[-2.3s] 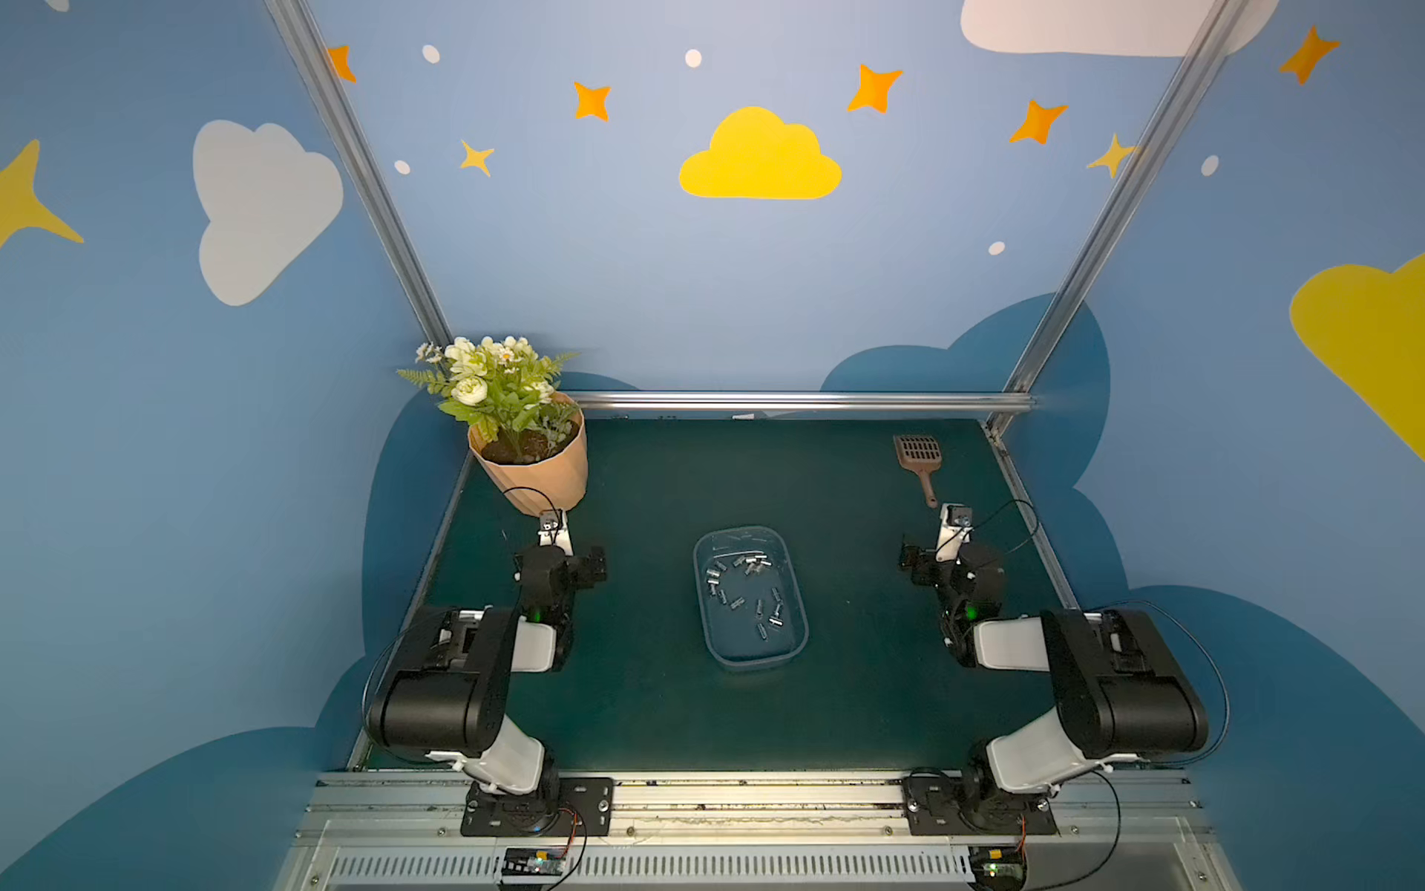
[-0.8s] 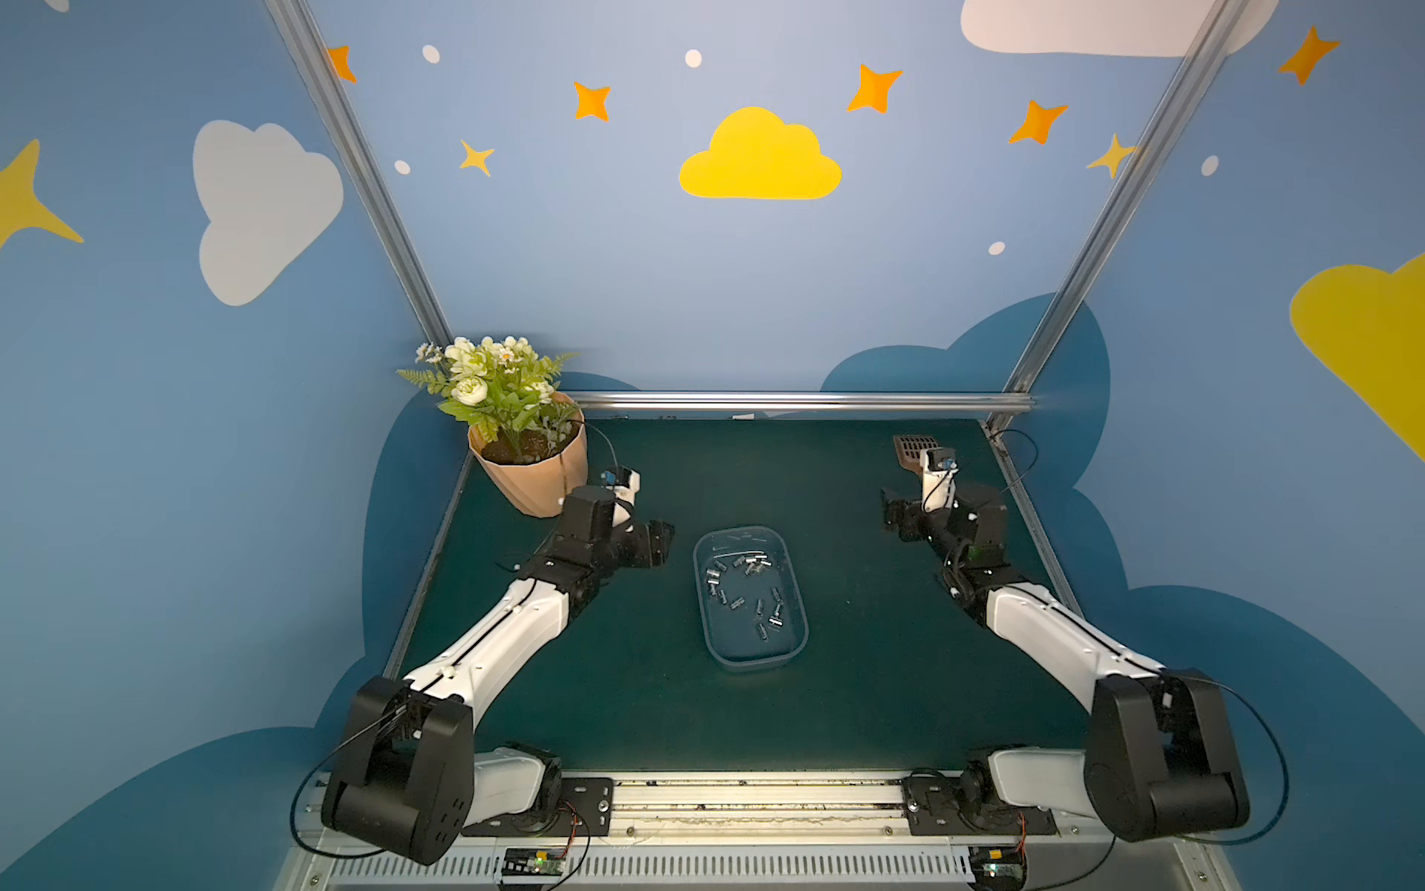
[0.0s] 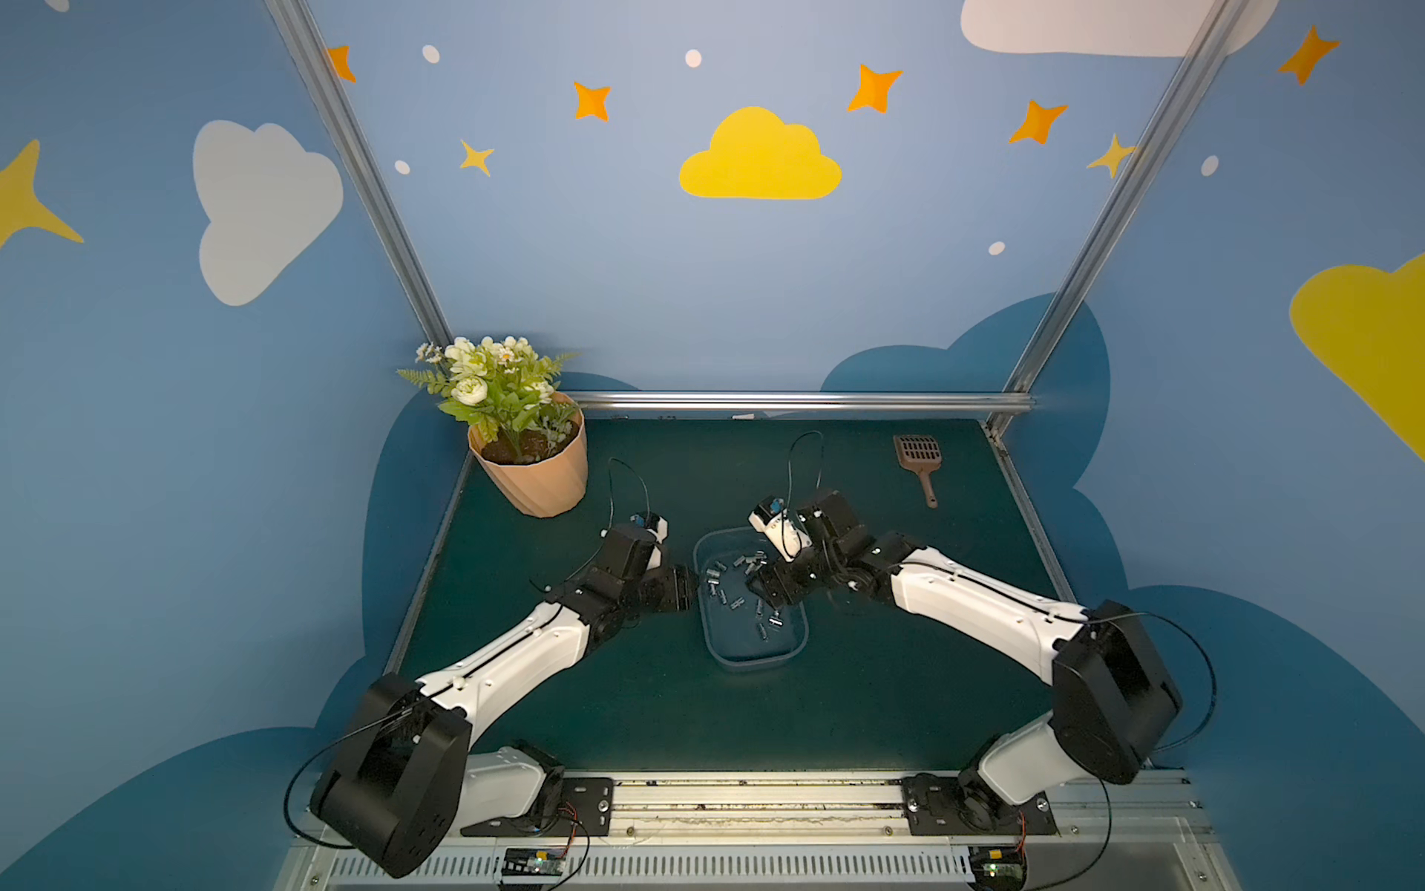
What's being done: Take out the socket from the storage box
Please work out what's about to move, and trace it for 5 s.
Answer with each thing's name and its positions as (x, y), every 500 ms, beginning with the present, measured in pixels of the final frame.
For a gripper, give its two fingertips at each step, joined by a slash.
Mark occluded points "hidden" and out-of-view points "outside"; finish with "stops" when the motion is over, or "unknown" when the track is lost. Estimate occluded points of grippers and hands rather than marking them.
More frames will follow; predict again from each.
right gripper: (748, 579)/(766, 604) (739, 589)/(756, 611) (730, 599)/(746, 618) (728, 600)/(742, 616) (732, 599)/(740, 609) (733, 599)/(739, 608) (749, 580)/(756, 589) (776, 555)/(783, 564) (830, 534)/(834, 543) (836, 547)/(840, 556) (835, 556)/(839, 565)

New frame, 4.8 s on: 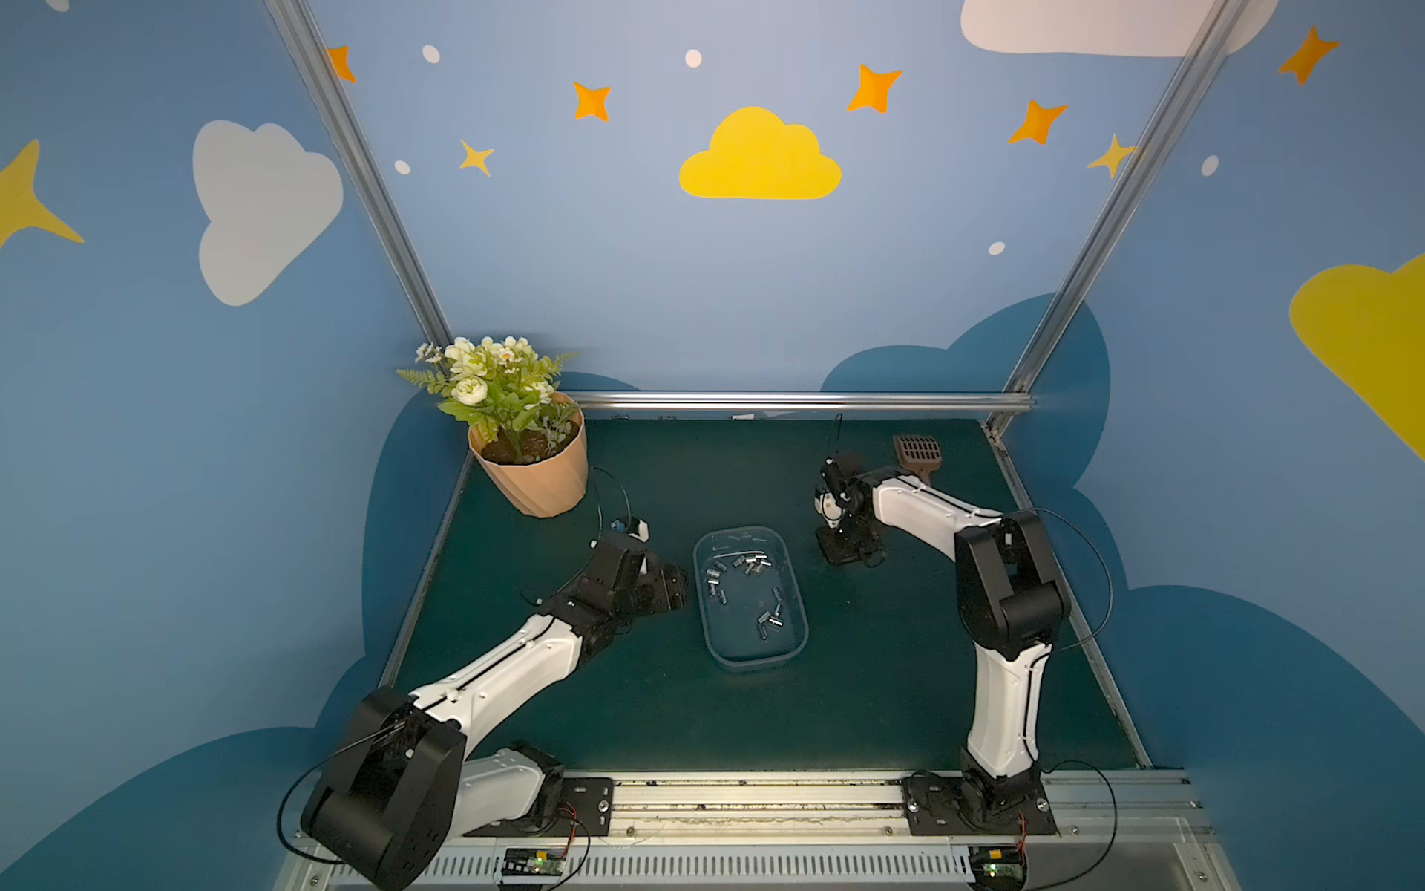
left gripper: (684, 572)/(681, 604) (684, 572)/(681, 604) (684, 572)/(681, 603) (692, 566)/(690, 598) (715, 557)/(710, 588) (750, 564)/(737, 593) (770, 581)/(758, 605) (786, 597)/(774, 616) (783, 605)/(773, 618) (779, 605)/(772, 612) (778, 591)/(771, 598)

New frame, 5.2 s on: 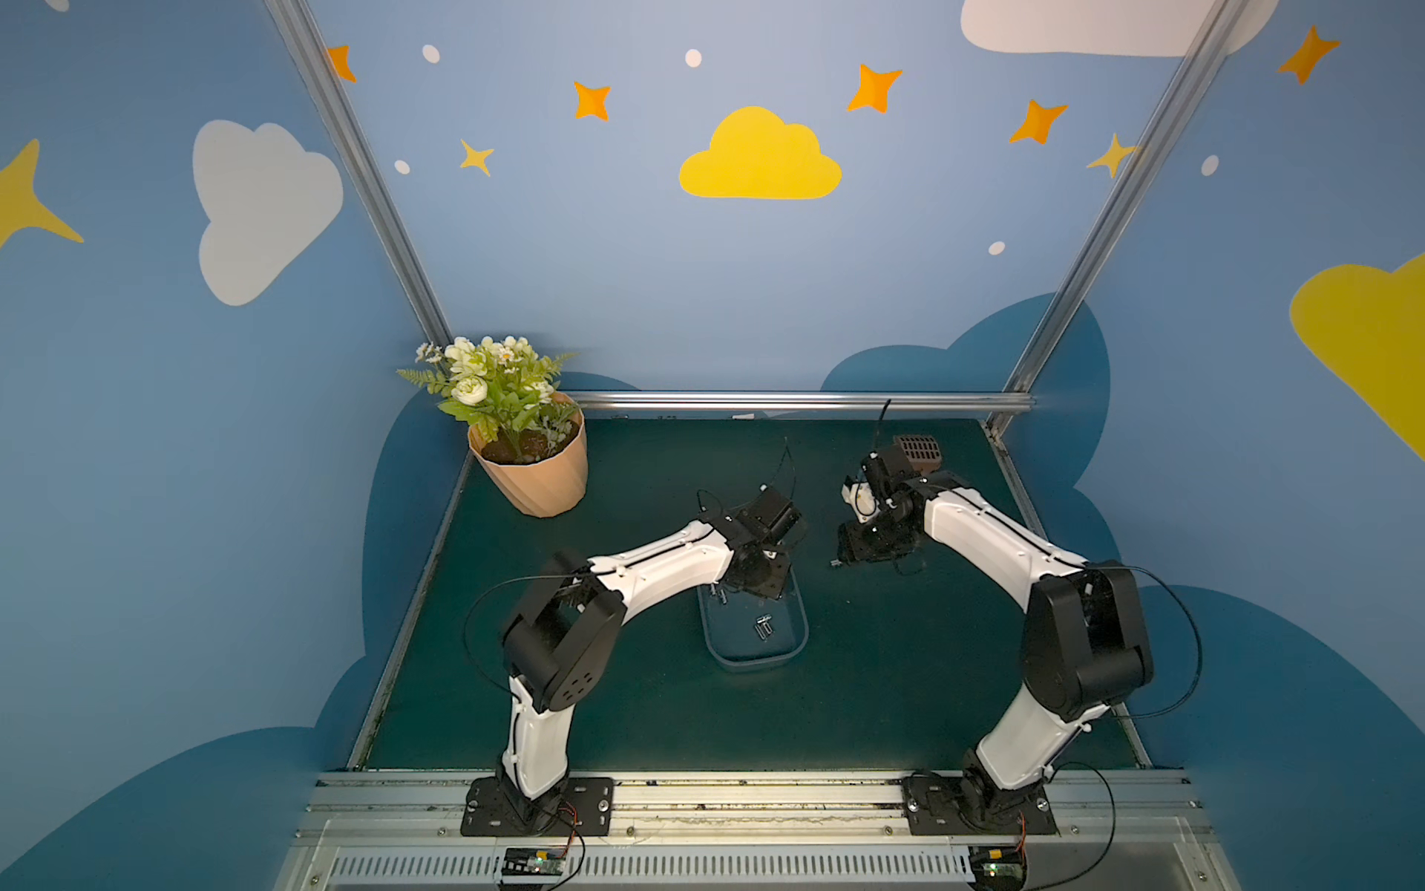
left gripper: (777, 586)/(770, 593) (715, 552)/(710, 559) (669, 557)/(666, 565) (651, 568)/(649, 577) (652, 576)/(650, 585) (654, 567)/(652, 580) (656, 552)/(654, 570) (650, 545)/(648, 562) (649, 558)/(647, 581) (654, 566)/(653, 591) (657, 568)/(657, 594)
right gripper: (844, 539)/(848, 561) (844, 539)/(848, 561) (844, 539)/(848, 561) (845, 540)/(850, 563) (846, 543)/(851, 565) (846, 543)/(851, 565) (843, 539)/(848, 561) (817, 531)/(827, 554) (764, 555)/(777, 578) (730, 575)/(744, 596) (719, 585)/(731, 603)

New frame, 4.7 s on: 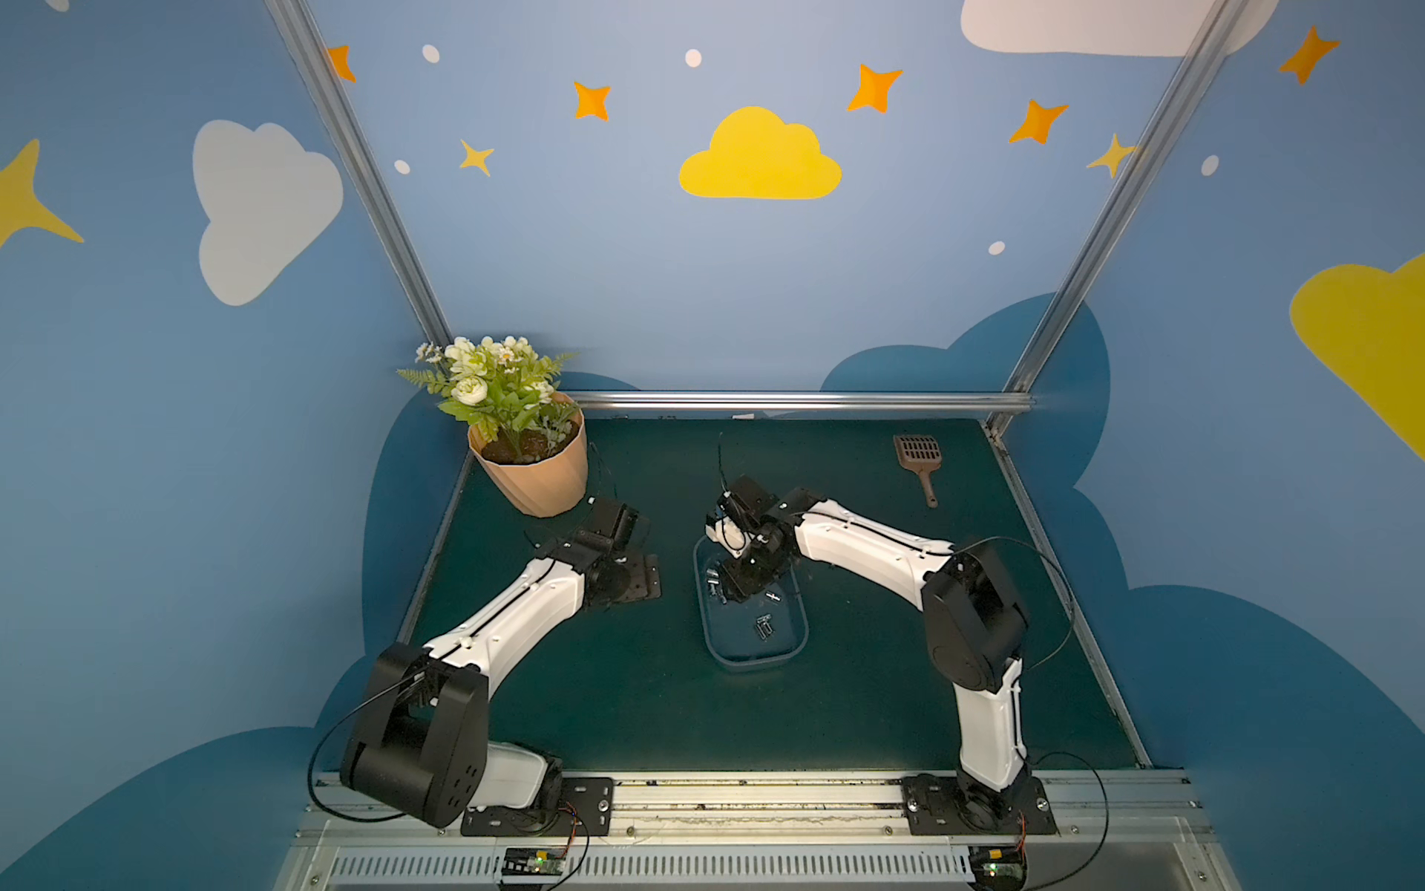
left gripper: (657, 568)/(657, 593) (657, 568)/(657, 595) (657, 570)/(657, 597) (657, 570)/(657, 597) (661, 564)/(661, 590) (661, 564)/(661, 591) (661, 565)/(661, 592) (661, 567)/(661, 594) (661, 568)/(661, 595) (679, 565)/(677, 592) (708, 561)/(704, 586)
right gripper: (721, 581)/(735, 601) (717, 588)/(728, 604) (719, 590)/(726, 601) (721, 593)/(726, 601) (733, 570)/(737, 579) (785, 567)/(789, 575) (837, 563)/(841, 572) (859, 565)/(863, 574) (858, 567)/(863, 577) (856, 559)/(860, 572) (854, 547)/(857, 563)

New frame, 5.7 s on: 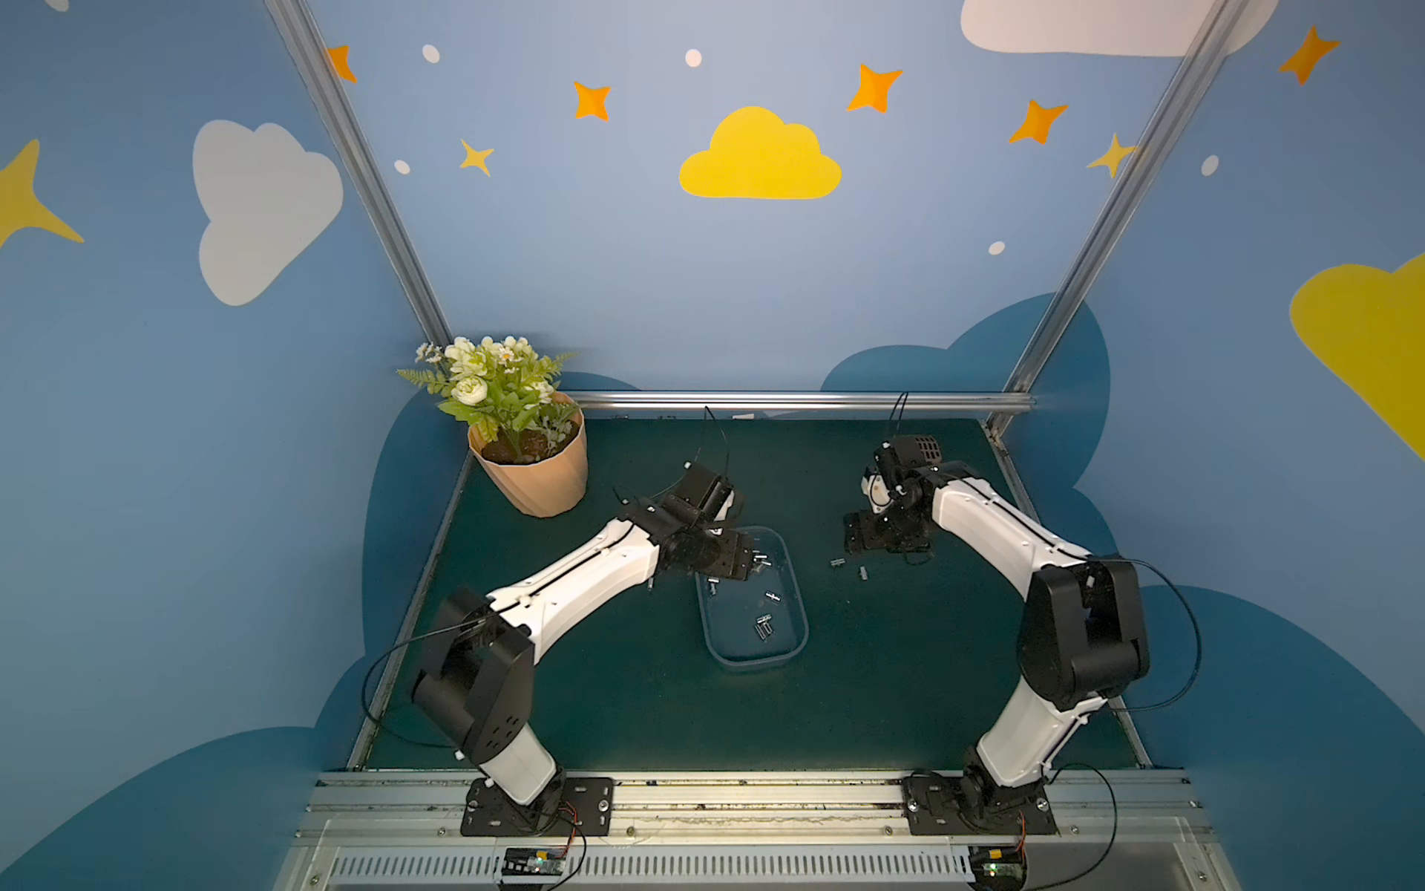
left gripper: (748, 555)/(741, 579) (775, 581)/(766, 601) (779, 588)/(770, 606) (777, 590)/(770, 604) (777, 590)/(770, 601) (777, 591)/(771, 601) (774, 584)/(769, 593) (766, 564)/(762, 572) (666, 544)/(663, 552) (639, 561)/(637, 570) (633, 564)/(631, 572)

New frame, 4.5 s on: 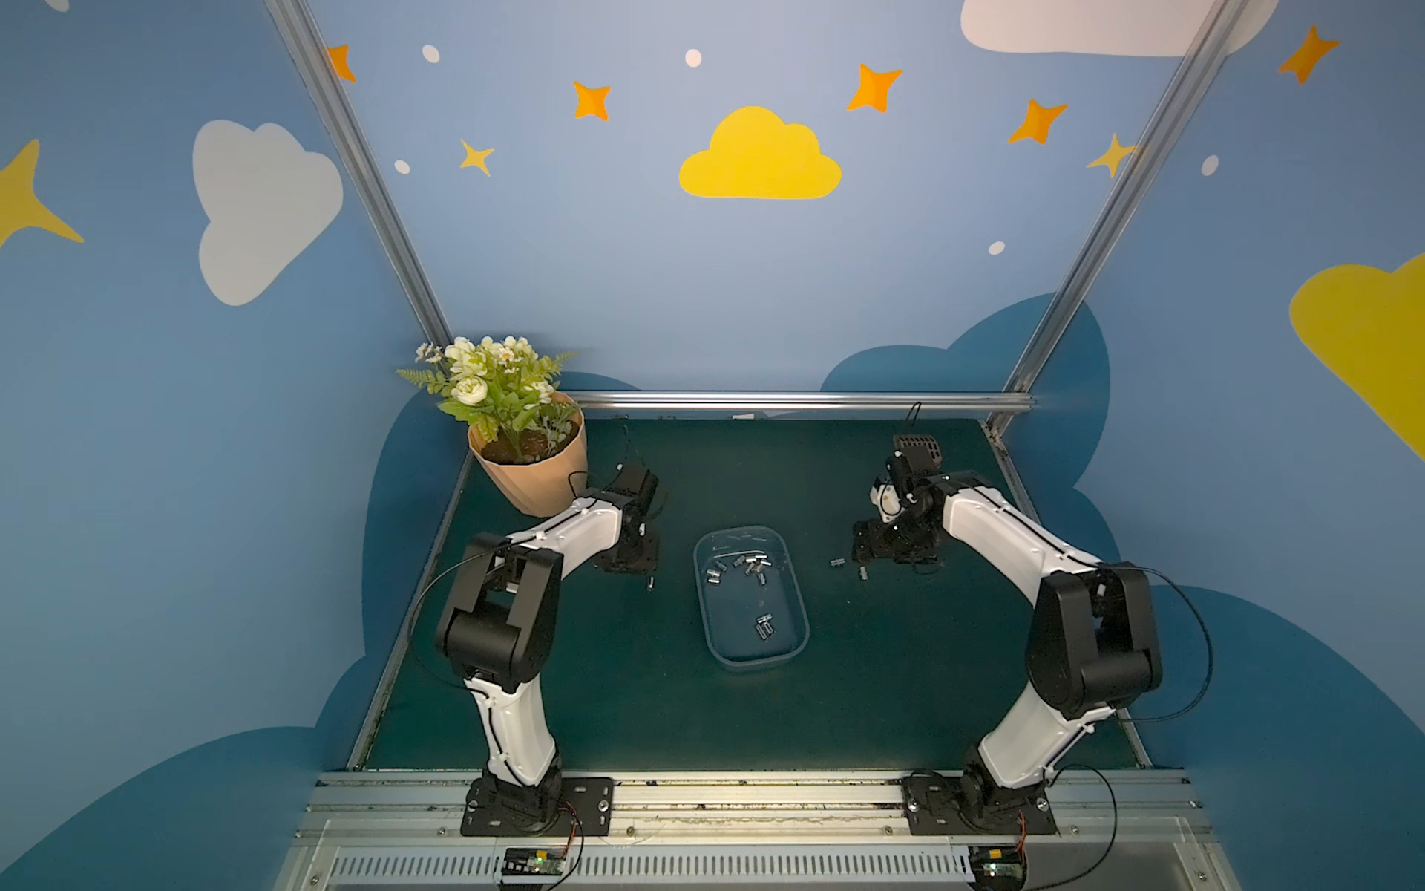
right gripper: (859, 537)/(862, 557) (859, 537)/(862, 557) (859, 537)/(862, 557) (848, 536)/(852, 558) (833, 535)/(840, 559) (805, 537)/(816, 562) (761, 547)/(774, 569) (735, 558)/(749, 577) stops

